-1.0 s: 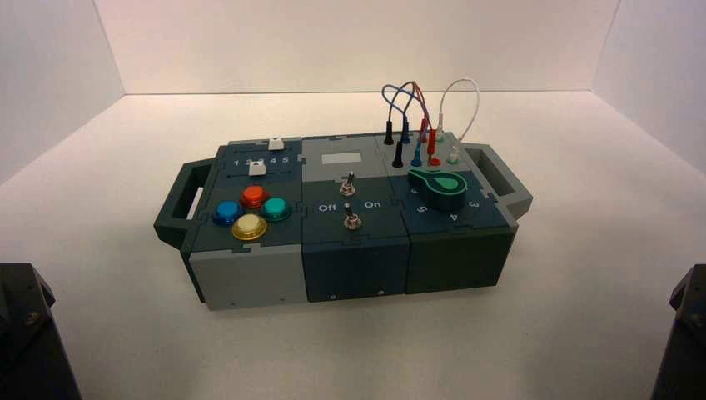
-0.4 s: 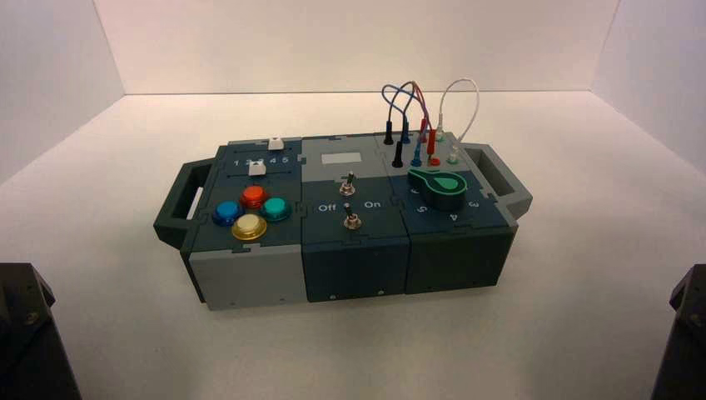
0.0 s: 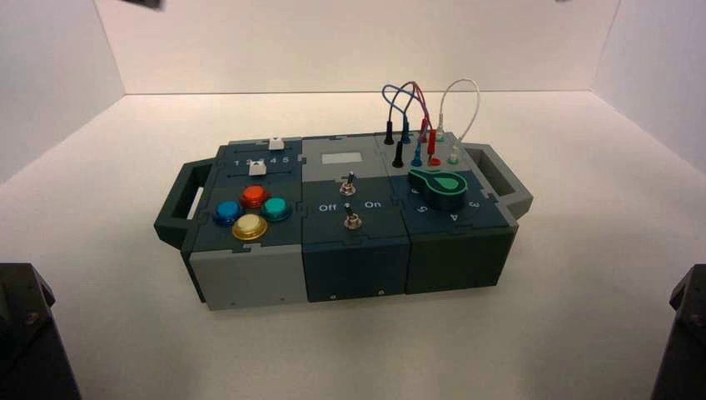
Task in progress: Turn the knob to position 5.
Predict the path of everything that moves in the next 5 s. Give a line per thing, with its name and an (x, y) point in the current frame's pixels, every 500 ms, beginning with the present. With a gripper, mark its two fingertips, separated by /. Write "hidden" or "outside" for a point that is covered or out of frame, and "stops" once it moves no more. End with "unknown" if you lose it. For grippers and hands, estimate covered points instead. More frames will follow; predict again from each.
left gripper: (158, 10)/(163, 7) (200, 49)/(205, 42) (243, 76)/(250, 69) (249, 90)/(257, 83) (255, 104)/(263, 97) (261, 116)/(268, 109) stops
right gripper: (556, 0)/(561, 1) (520, 63)/(525, 70) (483, 95)/(489, 102) (464, 117)/(470, 122) (445, 138)/(451, 143) (428, 158)/(435, 161) (422, 168)/(429, 170) (415, 173)/(421, 176) (409, 177)/(416, 180) (407, 184)/(414, 187) (404, 184)/(411, 187)

